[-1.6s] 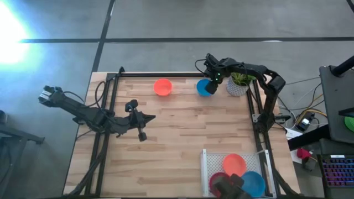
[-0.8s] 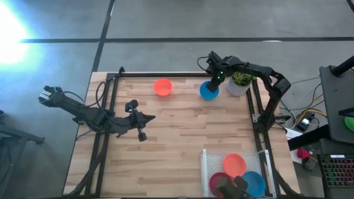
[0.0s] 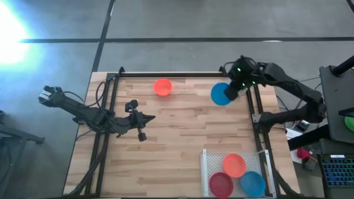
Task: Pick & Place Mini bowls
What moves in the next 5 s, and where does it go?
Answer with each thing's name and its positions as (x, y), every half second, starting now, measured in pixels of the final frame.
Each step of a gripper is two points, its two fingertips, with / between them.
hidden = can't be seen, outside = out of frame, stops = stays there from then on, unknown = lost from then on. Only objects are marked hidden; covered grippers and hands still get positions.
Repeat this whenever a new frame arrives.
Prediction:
blue mini bowl: (222, 94) (228, 114) (233, 134) (249, 158) (254, 174) (255, 180) (255, 182) stops
robot's right gripper: (228, 86)/(228, 86) (234, 104)/(234, 104) (237, 123)/(237, 123) (253, 147)/(253, 147) (257, 162)/(257, 162) (258, 168)/(258, 168) (256, 173)/(256, 173) (257, 174)/(257, 174) (257, 174)/(257, 174) (258, 177)/(258, 173) (253, 174)/(253, 173)

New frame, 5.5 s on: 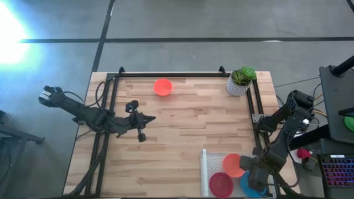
orange mini bowl: (163, 87) (163, 87) (163, 87) (163, 87) (163, 87) (163, 87) (163, 87) (163, 87) (163, 87) (165, 86) (178, 82)
robot's left gripper: (155, 117)/(155, 117) (155, 117)/(155, 117) (155, 115)/(155, 115) (153, 94)/(154, 95) (151, 82)/(153, 84) (158, 84)/(159, 86) (165, 88)/(166, 90) (167, 90)/(168, 93) (165, 89)/(165, 92) (166, 91)/(167, 91) (181, 90)/(181, 91)
robot's right gripper: (254, 174)/(254, 174) (255, 171)/(255, 171) (238, 164)/(238, 164) (227, 138)/(227, 138) (225, 119)/(225, 119) (225, 114)/(225, 114) stops

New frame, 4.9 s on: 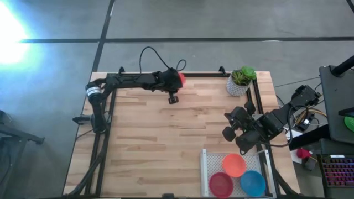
orange mini bowl: (175, 81) (187, 86) (191, 96) (192, 103) stops
robot's left gripper: (177, 89)/(177, 89) (189, 96)/(189, 96) (192, 106)/(192, 106) (192, 112)/(192, 112) (193, 112)/(193, 114) (195, 105)/(195, 108) (188, 108)/(187, 110) (166, 105)/(167, 109) (156, 105)/(157, 108) stops
robot's right gripper: (225, 115)/(225, 115) (225, 115)/(225, 115) (225, 115)/(225, 115) (224, 115)/(225, 115) (224, 115)/(224, 115) (224, 115)/(224, 115) (223, 112)/(223, 112) (212, 107)/(212, 106) (203, 106)/(205, 104) (201, 107)/(204, 105) (199, 102)/(203, 100)

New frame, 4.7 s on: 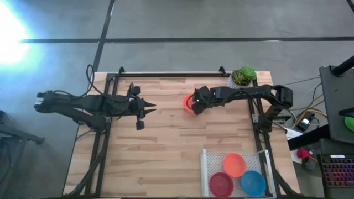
orange mini bowl: (192, 103) (193, 104) (194, 106) (203, 114) (213, 123) (228, 143) (237, 159) (235, 162) stops
robot's right gripper: (202, 104)/(205, 102) (200, 103)/(204, 101) (200, 104)/(202, 103) (200, 100)/(200, 100) (214, 108)/(214, 108) (230, 135)/(230, 135) (239, 149)/(239, 149) (238, 153)/(238, 153) (235, 155)/(236, 153) (233, 157)/(233, 153) (233, 151)/(233, 149)

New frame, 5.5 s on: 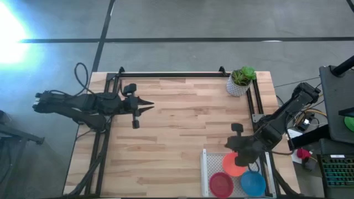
robot's left gripper: (154, 104)/(155, 106) (140, 104)/(140, 104) (127, 112)/(127, 112) (120, 112)/(120, 112) (121, 110)/(121, 110) (123, 110)/(123, 110) (133, 116)/(133, 116) (138, 119)/(138, 119) stops
robot's right gripper: (226, 148)/(226, 148) (226, 136)/(226, 136) (237, 135)/(237, 135) (246, 130)/(246, 130) (252, 124)/(252, 124) (250, 127)/(250, 127) (239, 137)/(239, 137) (234, 140)/(234, 140) stops

